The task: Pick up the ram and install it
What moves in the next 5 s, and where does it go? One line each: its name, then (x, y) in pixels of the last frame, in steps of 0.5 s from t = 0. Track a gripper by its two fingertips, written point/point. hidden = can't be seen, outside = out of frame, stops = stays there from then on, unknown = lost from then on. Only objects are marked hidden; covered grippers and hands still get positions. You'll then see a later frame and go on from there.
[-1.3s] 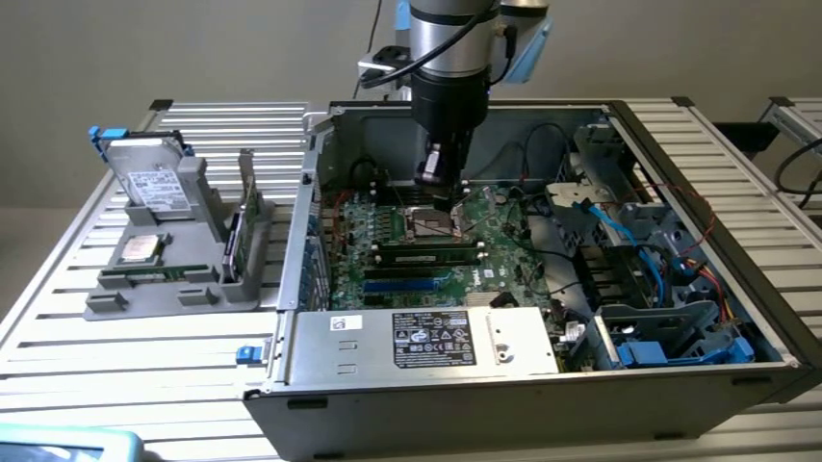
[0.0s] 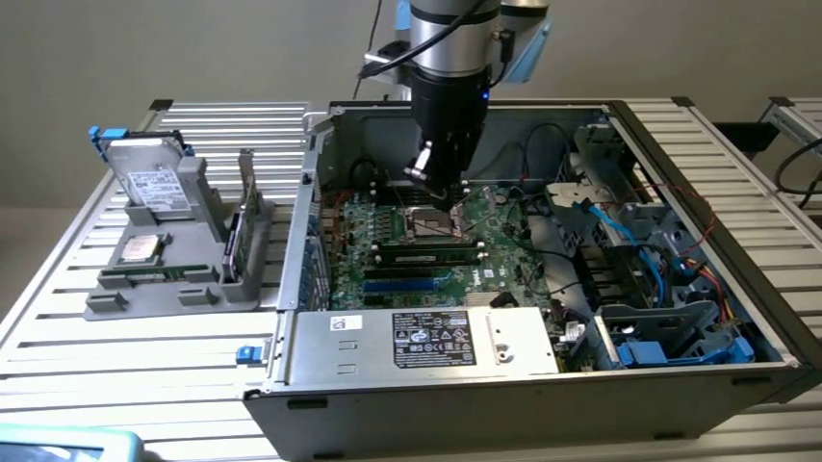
gripper: (443, 207)/(443, 207) (443, 206)/(442, 207) (443, 206)/(442, 206) (442, 205)/(442, 205) (442, 203)/(442, 203) (442, 200)/(442, 200) (442, 197)/(442, 197) (442, 194)/(442, 194) (442, 191)/(442, 191) stops

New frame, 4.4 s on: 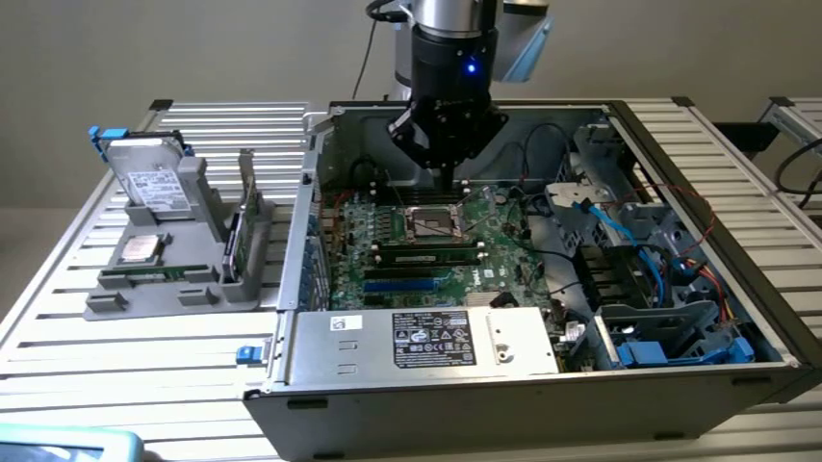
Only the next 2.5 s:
gripper: (442, 189)/(442, 189) (442, 185)/(442, 185) (442, 182)/(441, 182) (442, 179)/(441, 179) (442, 175)/(441, 175) (442, 172)/(441, 172)

